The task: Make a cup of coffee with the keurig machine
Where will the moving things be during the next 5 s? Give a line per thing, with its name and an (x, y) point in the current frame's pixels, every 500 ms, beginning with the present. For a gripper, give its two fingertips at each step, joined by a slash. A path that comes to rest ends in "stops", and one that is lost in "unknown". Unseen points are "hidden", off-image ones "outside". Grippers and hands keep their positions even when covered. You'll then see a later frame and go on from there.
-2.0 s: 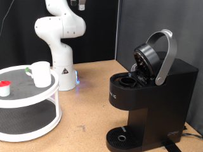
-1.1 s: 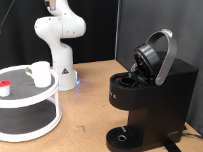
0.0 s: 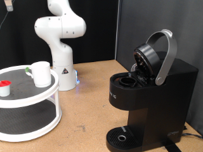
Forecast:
robot gripper: (10, 11)/(10, 7) (9, 25)/(10, 21) (5, 46)/(6, 39) (4, 54)/(5, 47) (1, 69)/(2, 62) (0, 81)/(2, 72) (1, 86)/(3, 78) (2, 90)/(4, 81) (2, 91)/(4, 83) (1, 88)/(3, 83) (1, 85)/(3, 81)

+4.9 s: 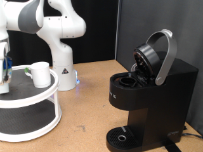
white coffee pod with red top: (3, 86) (3, 85) (9, 79) (22, 68) (35, 57) (49, 49) (63, 42) (78, 35) (87, 34) (95, 38) (106, 47)
robot gripper: (1, 85)/(3, 81) (1, 84)/(3, 81) (6, 77)/(9, 73) (19, 65)/(21, 62) (31, 54)/(33, 51) (45, 45)/(47, 43) (60, 39)/(60, 37) (74, 32)/(74, 30) (84, 31)/(82, 29) (92, 35)/(90, 32) (104, 44)/(101, 41)

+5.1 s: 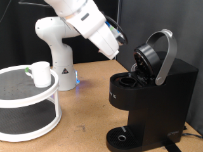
white coffee pod with red top: (108, 48) (119, 56) (122, 62) (125, 66) (126, 72) (127, 73) (128, 75) (128, 77) (129, 78) stops
robot gripper: (107, 46)/(103, 43) (118, 54)/(113, 50) (122, 60)/(117, 56) (124, 64)/(120, 60) (126, 70)/(121, 65) (126, 71)/(122, 67) (127, 73)/(122, 68) (128, 77)/(121, 68) (135, 66)/(123, 57) (127, 55)/(117, 47) (125, 60)/(115, 53)

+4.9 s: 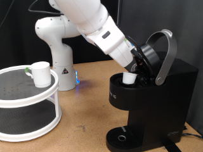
robot gripper: (124, 60)/(115, 52) (125, 62)/(119, 56) (126, 63)/(123, 60) (127, 63)/(125, 61) (128, 63)/(127, 62) (127, 54)/(125, 53) (120, 29)/(118, 29) (126, 13)/(121, 12) (150, 6)/(131, 4) (170, 10)/(146, 6) (183, 16)/(161, 11)

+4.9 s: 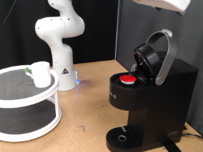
black Keurig lid with silver handle: (155, 58) (155, 58) (155, 58) (155, 58) (155, 58) (153, 57) (147, 58) (142, 61) (139, 65) (137, 70) (136, 73)
robot gripper: (182, 15)/(159, 10) (186, 21)/(167, 16) (184, 25)/(174, 22) (180, 30)/(176, 29) (176, 34)/(174, 32) (168, 33)/(166, 32) (157, 34)/(155, 33) (145, 38)/(143, 36) (133, 43)/(131, 42) (123, 53)/(121, 52) (116, 62)/(114, 60)

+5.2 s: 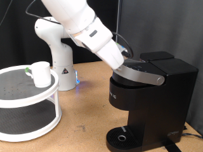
black Keurig lid with silver handle: (136, 74) (149, 62) (155, 58) (155, 58) (155, 58) (155, 58) (155, 58) (155, 58) (152, 57) (147, 59) (141, 62)
robot gripper: (114, 64)/(112, 63) (113, 71)/(111, 70) (121, 64)/(120, 63) (132, 45)/(130, 44) (141, 38)/(140, 37) (161, 28)/(159, 27) (177, 23)/(174, 23) (175, 29)/(173, 28) (169, 33)/(167, 32) (156, 37)/(154, 35) (141, 40)/(138, 39)

